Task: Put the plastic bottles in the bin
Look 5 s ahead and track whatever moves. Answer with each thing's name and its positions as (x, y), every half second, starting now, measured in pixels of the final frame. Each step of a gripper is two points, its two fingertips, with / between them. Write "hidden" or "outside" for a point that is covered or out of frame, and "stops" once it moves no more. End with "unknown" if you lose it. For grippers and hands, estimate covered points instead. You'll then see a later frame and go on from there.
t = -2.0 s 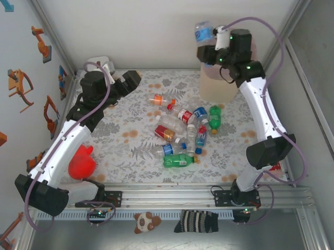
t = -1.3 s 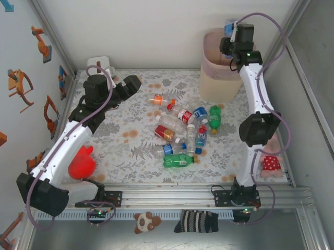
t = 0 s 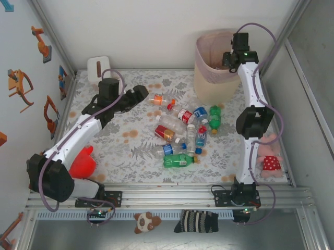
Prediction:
clear bottle with orange label and cap: (161, 100) (161, 100) (161, 100) (161, 100) (161, 100) (161, 99) (161, 93) (162, 88) (163, 83) (173, 85) (182, 86)
robot's left gripper: (137, 99)/(147, 92) (140, 94)/(152, 91) (150, 88)/(158, 96) (152, 86)/(156, 99) (152, 88)/(154, 102) (155, 98)/(155, 110) (153, 102)/(154, 111) (149, 99)/(152, 108) (157, 89)/(163, 96) (172, 85)/(176, 93) (185, 93)/(186, 106)
robot's right gripper: (227, 60)/(237, 61) (231, 50)/(243, 51) (240, 42)/(253, 43) (244, 62)/(257, 63) (244, 70)/(257, 71) (241, 76)/(254, 77) (240, 80)/(252, 81) (238, 77)/(250, 79) (222, 79)/(232, 81) (199, 79)/(208, 77) (188, 78)/(195, 70)

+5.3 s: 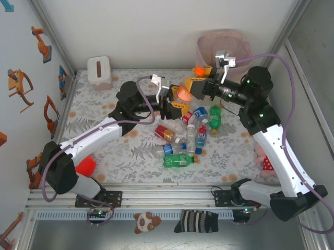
clear bottle with orange label and cap: (188, 87) (189, 87) (188, 84) (197, 72) (217, 45) (219, 46) (216, 54) (214, 61) (214, 62) (217, 60) hidden
robot's left gripper: (189, 96)/(189, 109) (189, 94)/(190, 108) (189, 92)/(190, 105) (183, 91)/(187, 107) (171, 92)/(179, 106) (164, 95)/(174, 108) (164, 99)/(174, 111) (165, 101)/(174, 112) (166, 103)/(175, 113) stops
robot's right gripper: (185, 80)/(192, 72) (185, 80)/(191, 73) (186, 82)/(192, 76) (193, 70)/(202, 66) (214, 35)/(226, 34) (215, 40)/(226, 40) (210, 52)/(220, 52) (208, 64)/(218, 63) (208, 66)/(218, 66) (212, 57)/(224, 56) (212, 58)/(224, 58)

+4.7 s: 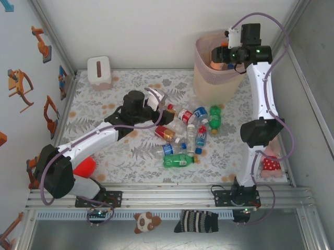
green bottle with yellow cap: (215, 119) (215, 119) (215, 119) (215, 119) (215, 119) (215, 119) (216, 119) (217, 120) (225, 113) (235, 88) (240, 56)
robot's left gripper: (166, 104)/(175, 113) (166, 104)/(175, 113) (165, 104)/(174, 113) (162, 103)/(172, 110) (158, 103)/(168, 109) (154, 105)/(165, 110) (153, 105)/(164, 110) (153, 105)/(164, 110) (152, 105)/(164, 110) stops
robot's right gripper: (213, 56)/(225, 55) (212, 58)/(225, 58) (216, 60)/(228, 61) (224, 77)/(237, 79) (220, 107)/(231, 110) (211, 113)/(222, 116) (210, 118)/(221, 121) (211, 119)/(221, 122) (218, 115)/(229, 118) (227, 95)/(239, 97) (233, 62)/(246, 64)

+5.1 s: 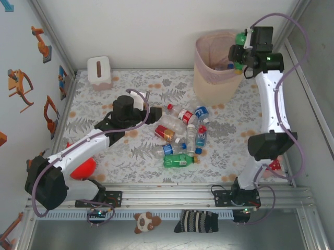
green bottle with yellow cap: (240, 52) (234, 47) (232, 57) (232, 63) stops
robot's left gripper: (149, 104)/(161, 109) (147, 103)/(159, 107) (147, 105)/(159, 109) (147, 105)/(159, 108) (146, 106)/(157, 109) (140, 113)/(153, 113) (144, 124)/(156, 118) (149, 132)/(160, 124) (153, 135)/(162, 126) (150, 138)/(160, 128) (155, 143)/(161, 129)
robot's right gripper: (233, 53)/(246, 54) (227, 47)/(239, 46) (228, 54)/(240, 51) (228, 55)/(243, 51) (235, 43)/(253, 41) (238, 53)/(257, 53) (238, 71)/(256, 73) (244, 80)/(263, 81) (245, 83)/(264, 84) stops

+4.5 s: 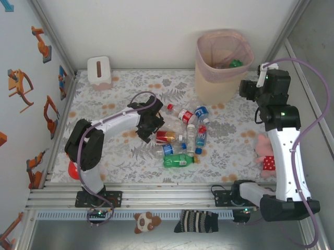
bottle with red and gold label: (168, 137) (168, 137) (168, 137) (168, 137) (169, 137) (165, 131) (160, 108) (167, 91) (173, 99) stops
robot's left gripper: (150, 138)/(160, 128) (155, 142)/(161, 129) (159, 140)/(163, 126) (161, 141)/(164, 127) (162, 143)/(164, 132) (159, 136)/(161, 126) (151, 107)/(155, 99) (160, 85)/(166, 86) (171, 90)/(171, 99) stops
robot's right gripper: (246, 83)/(265, 84) (246, 83)/(266, 84) (247, 83)/(267, 84) (248, 83)/(268, 85) (250, 83)/(270, 85) (250, 83)/(270, 85) (236, 83)/(254, 82) (214, 84)/(225, 79) (187, 102)/(193, 90) (171, 113)/(174, 100) (167, 114)/(169, 105)

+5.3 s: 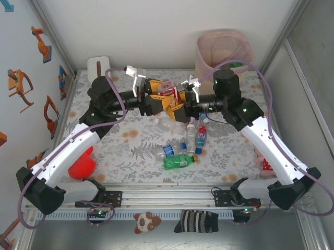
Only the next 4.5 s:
bottle with red and gold label: (171, 99) (198, 65) (217, 44) (215, 49) (211, 55) (210, 58) (210, 62) stops
robot's left gripper: (168, 88)/(170, 101) (153, 87)/(160, 101) (150, 89)/(158, 101) (148, 91)/(157, 101) (149, 93)/(159, 102) (149, 93)/(159, 102) (150, 97)/(160, 105) (155, 110)/(163, 121) (162, 134)/(167, 145) (160, 145)/(165, 156)
robot's right gripper: (167, 112)/(170, 103) (187, 75)/(195, 69) (209, 46)/(219, 46) (207, 54)/(216, 55) (205, 64)/(213, 64) (204, 64)/(214, 63) (208, 55)/(220, 54) (217, 51)/(230, 49) (223, 64)/(237, 63) (224, 69)/(239, 68)

